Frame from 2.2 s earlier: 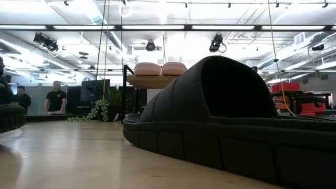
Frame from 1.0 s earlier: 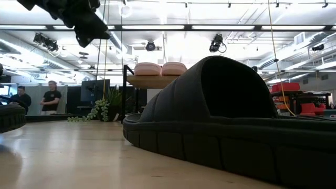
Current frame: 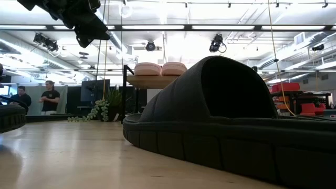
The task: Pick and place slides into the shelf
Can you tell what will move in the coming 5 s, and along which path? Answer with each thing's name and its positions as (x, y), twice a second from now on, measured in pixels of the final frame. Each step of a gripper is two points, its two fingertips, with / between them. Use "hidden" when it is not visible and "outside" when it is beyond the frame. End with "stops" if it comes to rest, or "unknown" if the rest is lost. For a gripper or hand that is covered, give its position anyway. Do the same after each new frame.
black slide sandal: hidden hidden hidden hidden hidden (334, 115) (322, 113) (310, 109) (263, 45) (240, 30) (231, 49)
robot's right gripper: outside outside outside outside outside outside outside (301, 90)/(300, 90) outside (229, 27)/(229, 27) (217, 35)/(217, 35)

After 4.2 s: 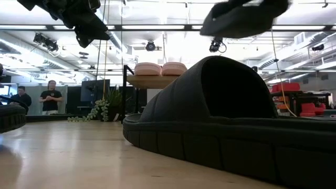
black slide sandal: (245, 19) (236, 38) (228, 57) (226, 66) (228, 61) (230, 65) (227, 70) (225, 70) (225, 70) (225, 70) (221, 70)
wooden shelf with black frame: (185, 90) (185, 90) (185, 90) (187, 90) (187, 90) (187, 90) (185, 90) (181, 90) (180, 90) (180, 90) (176, 90)
robot's right gripper: (229, 5)/(229, 5) (234, 31)/(234, 31) (217, 43)/(217, 43) (230, 59)/(229, 59) (232, 43)/(232, 43) (231, 57)/(231, 57) (219, 63)/(219, 63) (216, 66)/(215, 65) (219, 56)/(218, 54) (226, 39)/(226, 37) (236, 59)/(236, 59)

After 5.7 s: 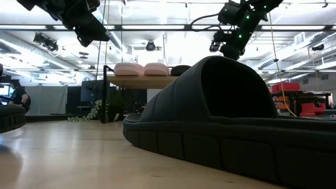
robot's left gripper: (109, 40)/(106, 32) (109, 40)/(106, 32) (111, 37)/(108, 29) (111, 37)/(108, 29) (112, 39)/(110, 32) (111, 40)/(110, 32) (113, 45)/(112, 39) (112, 61)/(112, 56) (111, 66)/(111, 61) stops
robot's right gripper: (221, 72)/(221, 72) (228, 64)/(228, 64) (215, 62)/(215, 62) (214, 78)/(214, 78) (227, 35)/(227, 35) (272, 36)/(272, 36) (256, 13)/(251, 14) (273, 81)/(263, 78) (254, 49)/(241, 47) (257, 66)/(234, 59) (269, 60)/(239, 52)

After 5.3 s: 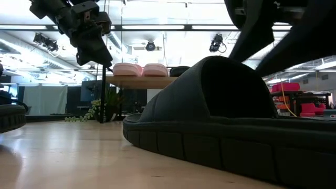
black slide sandal: (239, 126) (222, 122) (220, 92) (215, 93) (210, 110) (211, 114) stops
robot's right gripper: (254, 74)/(230, 65) (216, 87)/(201, 80) (201, 76)/(197, 74) (195, 79)/(195, 78) (207, 95)/(207, 95) (209, 103)/(210, 99) (210, 83)/(210, 82) (222, 109)/(220, 104) (222, 114)/(219, 108) (223, 123)/(220, 118) (217, 122)/(216, 120)

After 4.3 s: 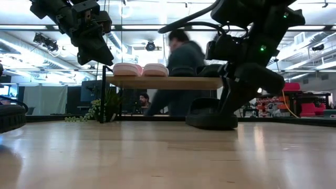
robot's left gripper: (112, 65)/(113, 60) (112, 65)/(113, 60) (112, 65)/(113, 60) (112, 65)/(113, 60) (112, 65)/(113, 60) (112, 65)/(113, 60) (112, 65)/(113, 60) (112, 65)/(113, 60) (123, 47)/(123, 40) (162, 3)/outside (87, 15)/(77, 11)
robot's right gripper: (222, 117)/(220, 113) (218, 125)/(216, 120) (214, 114)/(214, 114) (213, 110)/(213, 109) (214, 110)/(213, 109) (214, 109)/(213, 108) (214, 110)/(213, 109) (215, 112)/(213, 108) (223, 113)/(220, 109) (221, 110)/(219, 106) (221, 110)/(219, 106)

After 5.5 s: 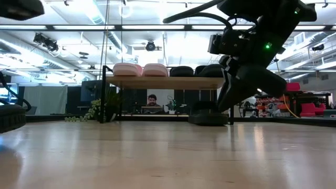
black slide sandal: (5, 118) (5, 118) (5, 120) (42, 118) (79, 117) (122, 114) (122, 114) (131, 107) (140, 99) (149, 94) (162, 103)
robot's left gripper: outside outside outside outside (99, 85)/(96, 89) (145, 90)/(145, 91) (159, 87)/(159, 87) (140, 78)/(137, 81) (144, 93)/(142, 103) (163, 82)/(164, 83) (170, 84)/(170, 84)
robot's right gripper: (220, 110)/(219, 106) (219, 109)/(218, 106) (219, 109)/(218, 106) (218, 109)/(217, 106) (217, 108)/(216, 105) (217, 108)/(216, 105) (224, 109)/(223, 106) (232, 109)/(230, 106) (232, 109)/(230, 106) (233, 109)/(231, 106) (286, 108)/(279, 105)

